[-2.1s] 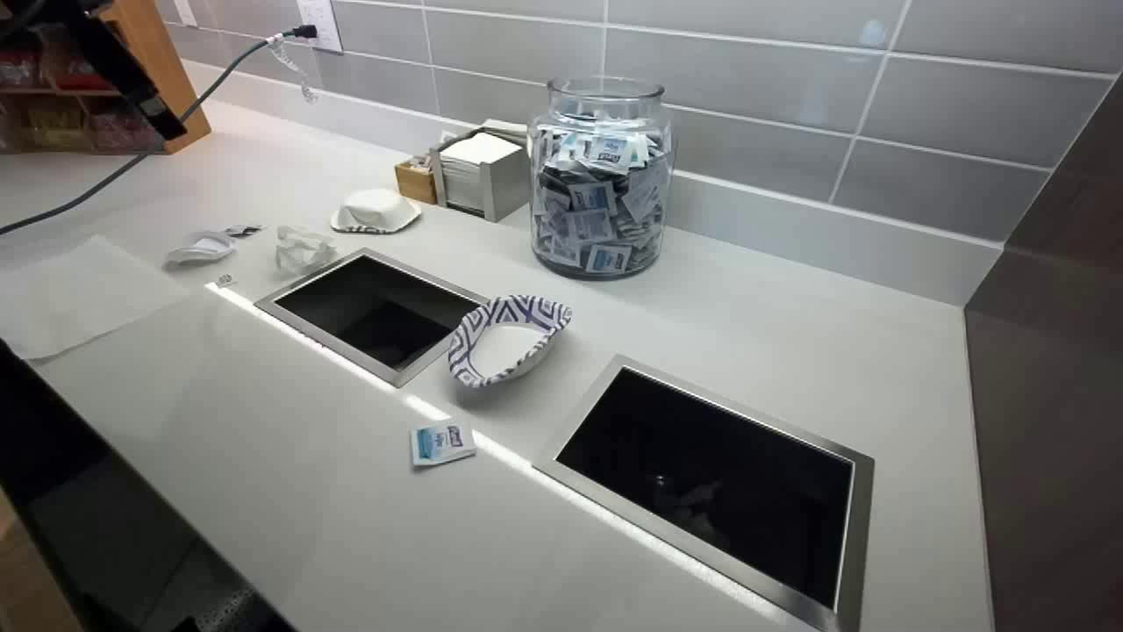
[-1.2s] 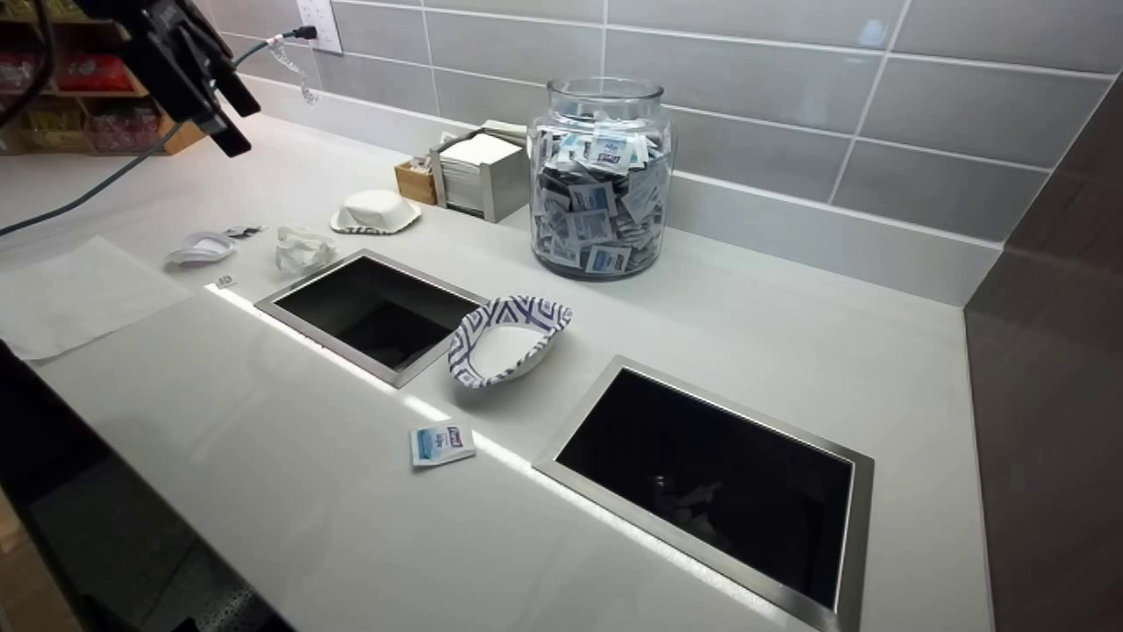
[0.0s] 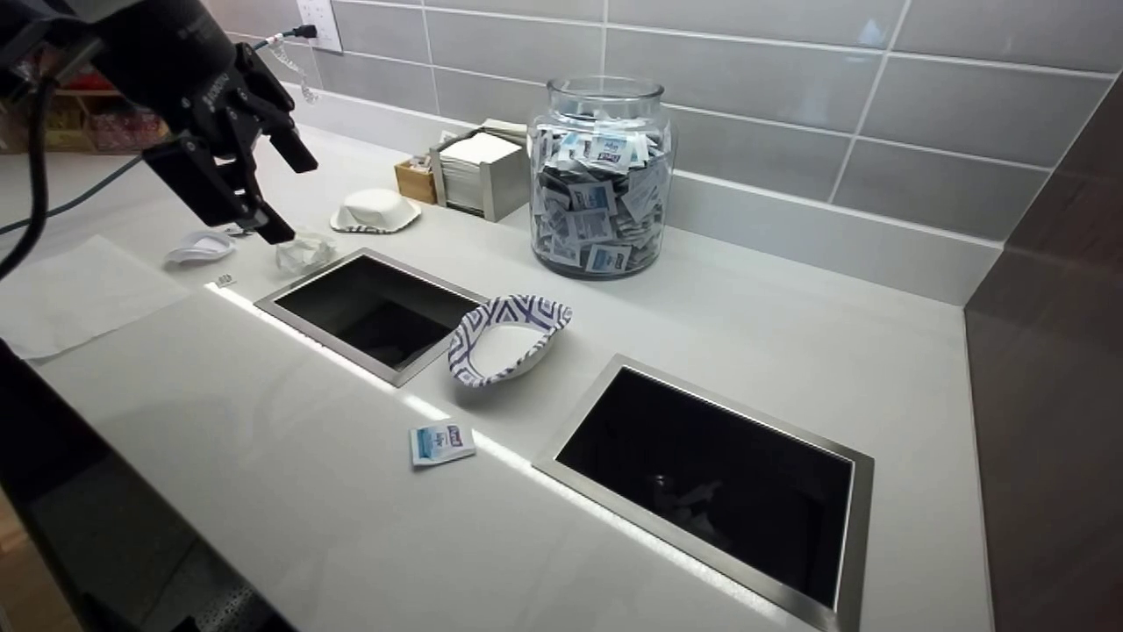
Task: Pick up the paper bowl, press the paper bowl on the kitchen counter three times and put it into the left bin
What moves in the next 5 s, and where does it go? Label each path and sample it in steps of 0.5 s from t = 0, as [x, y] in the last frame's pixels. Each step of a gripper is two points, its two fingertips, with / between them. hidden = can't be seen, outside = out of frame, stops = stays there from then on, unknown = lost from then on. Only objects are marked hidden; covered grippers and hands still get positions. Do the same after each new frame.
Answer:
gripper: [285, 238]/[307, 174] [339, 291]/[344, 228] [438, 302]/[428, 245] [452, 313]/[440, 257] [511, 338]/[486, 287] [556, 350]/[519, 308] [564, 346]/[527, 314] [557, 348]/[542, 336] [556, 344]/[554, 343] [550, 329]/[548, 328] [564, 314]/[562, 314]

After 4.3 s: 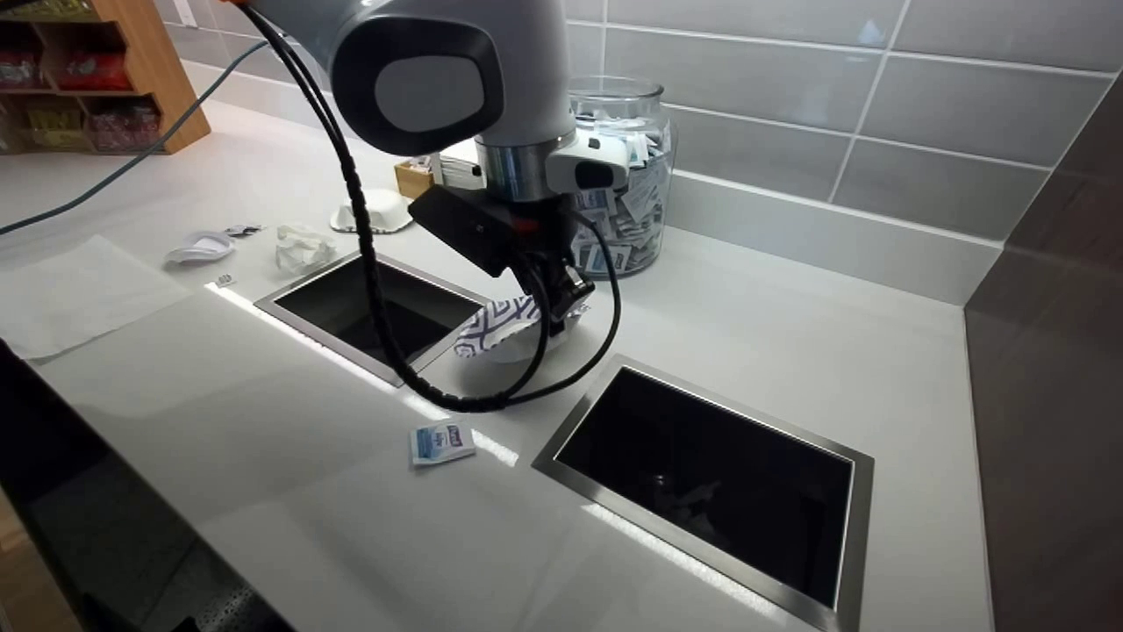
blue and white patterned paper bowl: [521, 323] [526, 330] [530, 336] [530, 341] [522, 342] [522, 345] [524, 347] [519, 331] [470, 290] [440, 281] [422, 293]
gripper: [555, 334]/[554, 333] [558, 318]/[556, 318] [565, 326]/[563, 326] [563, 323]/[562, 324] [558, 330]/[556, 331] [559, 340]/[557, 340] [560, 348]/[558, 348] [561, 317]/[559, 318] [517, 278]/[516, 277] [460, 303]/[460, 302] [443, 331]/[443, 329]

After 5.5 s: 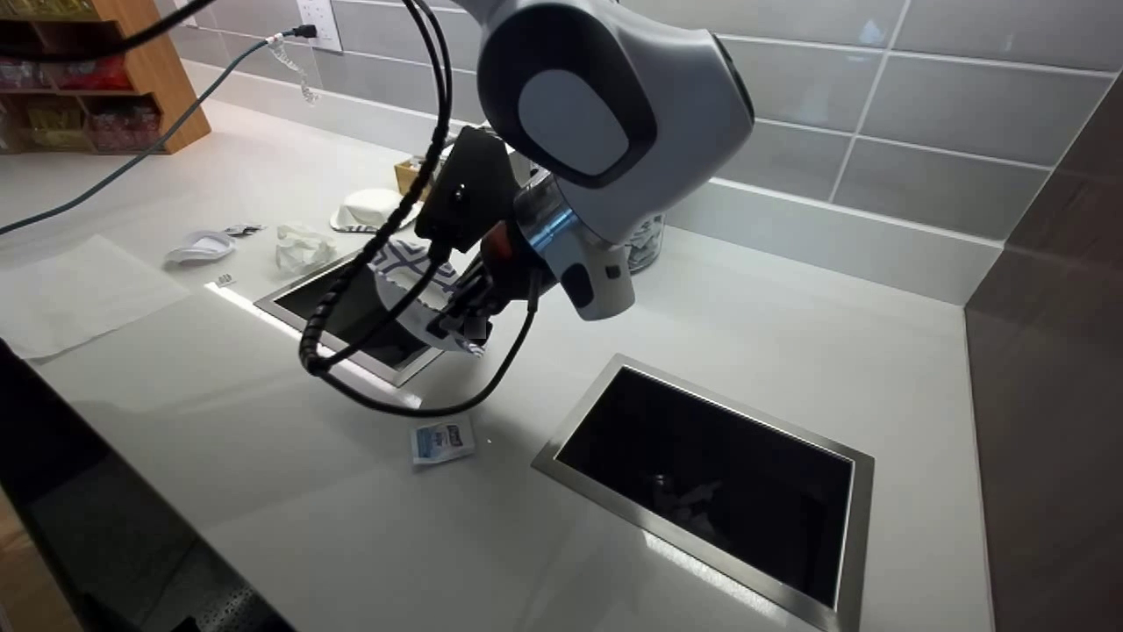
blue and white patterned paper bowl: [426, 298] [440, 317] [447, 319] [454, 317] [464, 311] [473, 290] [497, 300] [526, 309] [565, 317] [578, 315] [577, 319]
gripper: [433, 338]/[434, 336] [448, 362]/[449, 361] [457, 360]/[458, 359] [459, 367]/[460, 366] [462, 364]/[463, 362] [478, 323]/[478, 321] [511, 315]/[511, 315] [548, 313]/[548, 313] [581, 311]/[581, 311] [591, 307]/[591, 307] [580, 328]/[580, 327]

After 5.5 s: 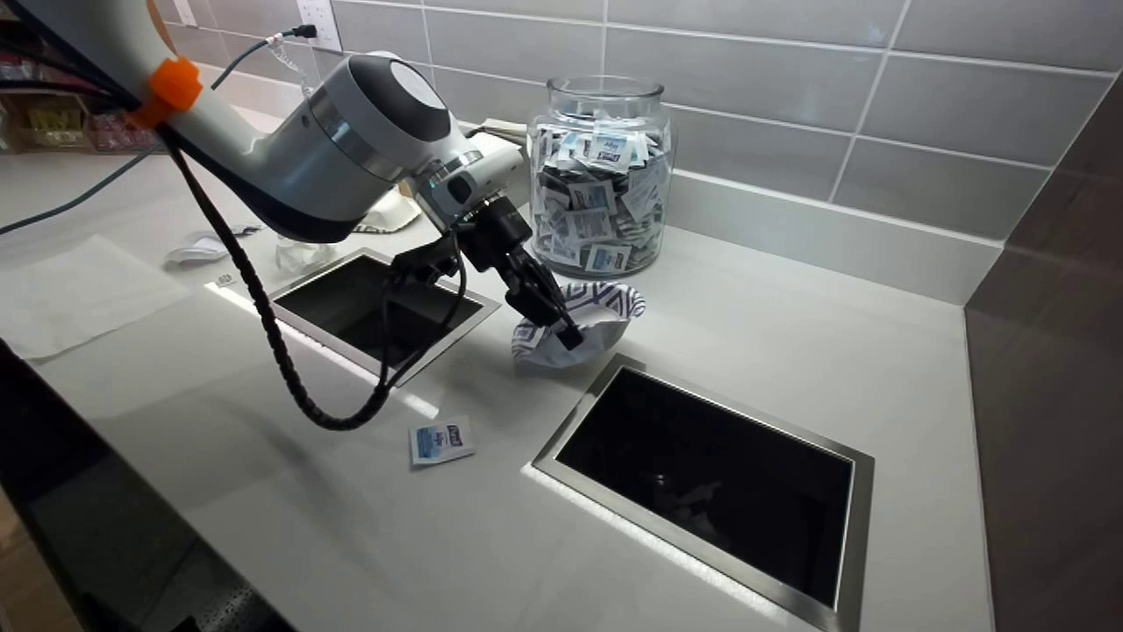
blue and white patterned paper bowl: [576, 323] [577, 325] [579, 326] [579, 326] [569, 309] [521, 261] [433, 224] [388, 213] [373, 217] [365, 225] hidden
gripper: [578, 344]/[578, 343] [578, 352]/[578, 352] [580, 356]/[580, 355] [582, 355]/[582, 354] [583, 321]/[583, 321] [533, 283]/[532, 282] [440, 245]/[440, 243] [399, 243]/[399, 241] [385, 244]/[385, 243] [383, 247]/[382, 243] [387, 254]/[381, 226]

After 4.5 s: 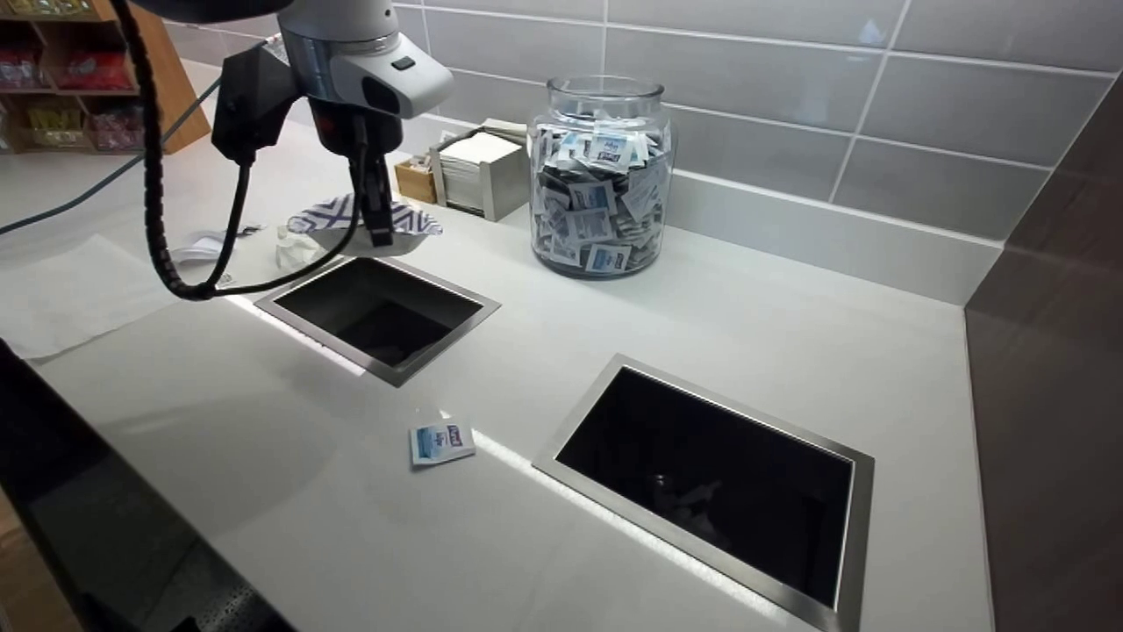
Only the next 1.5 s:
gripper: [383, 246]/[382, 243] [387, 253]/[381, 227] [394, 246]/[382, 203] [366, 176]/[356, 140]

